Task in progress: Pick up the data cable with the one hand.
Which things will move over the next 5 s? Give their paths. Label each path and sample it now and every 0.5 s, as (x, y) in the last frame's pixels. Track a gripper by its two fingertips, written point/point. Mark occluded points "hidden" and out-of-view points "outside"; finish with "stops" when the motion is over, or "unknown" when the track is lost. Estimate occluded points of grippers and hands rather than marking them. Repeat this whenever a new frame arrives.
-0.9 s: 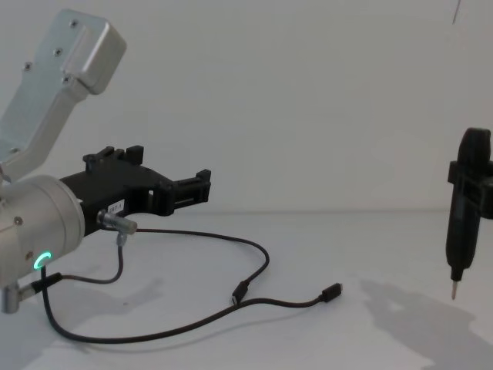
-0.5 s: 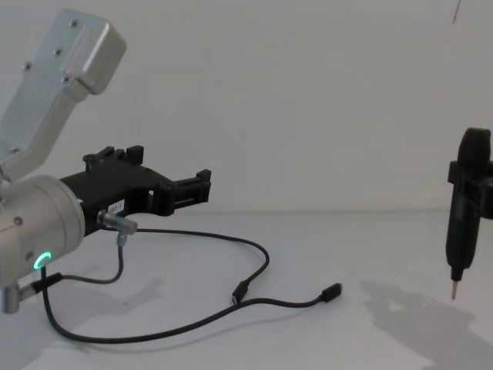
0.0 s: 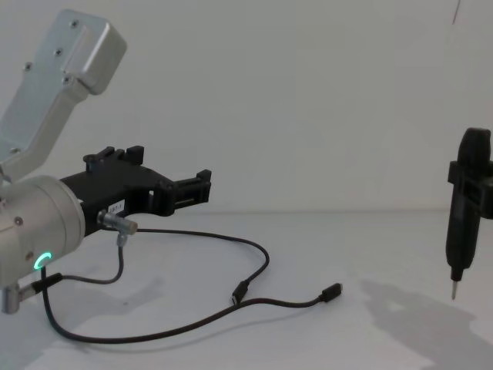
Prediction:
left gripper: (205, 181)/(136, 155) (206, 181)/(137, 155) (227, 181)/(160, 153) (247, 196)/(183, 165) (258, 242)/(200, 209) (264, 280)/(208, 247) (268, 300)/(216, 266) (268, 310)/(222, 276) (267, 313)/(229, 281) (257, 307)/(236, 288) (246, 301)/(243, 294)

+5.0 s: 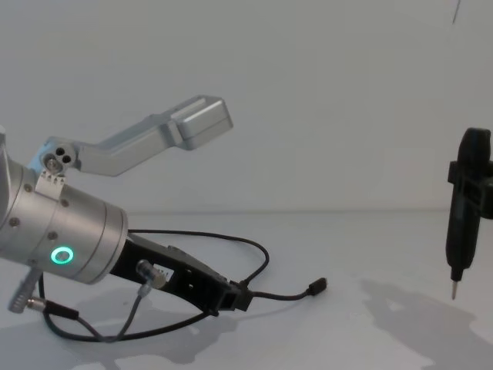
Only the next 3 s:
black data cable: (172, 284) (182, 268) (194, 248) (203, 231) (205, 226) stops
black test pen: (466, 207) (460, 157) (450, 117) (442, 83) (438, 60) (434, 56) (431, 55)
left gripper: (246, 301)/(243, 294) (260, 261)/(256, 255) (272, 219)/(267, 213) (279, 187)/(275, 181) (281, 178)/(277, 172) stops
right gripper: (454, 173)/(472, 171) (449, 123)/(467, 123) (441, 82)/(459, 84) (434, 46)/(452, 50) (431, 21)/(450, 25) (427, 15)/(446, 20) (425, 14)/(443, 20)

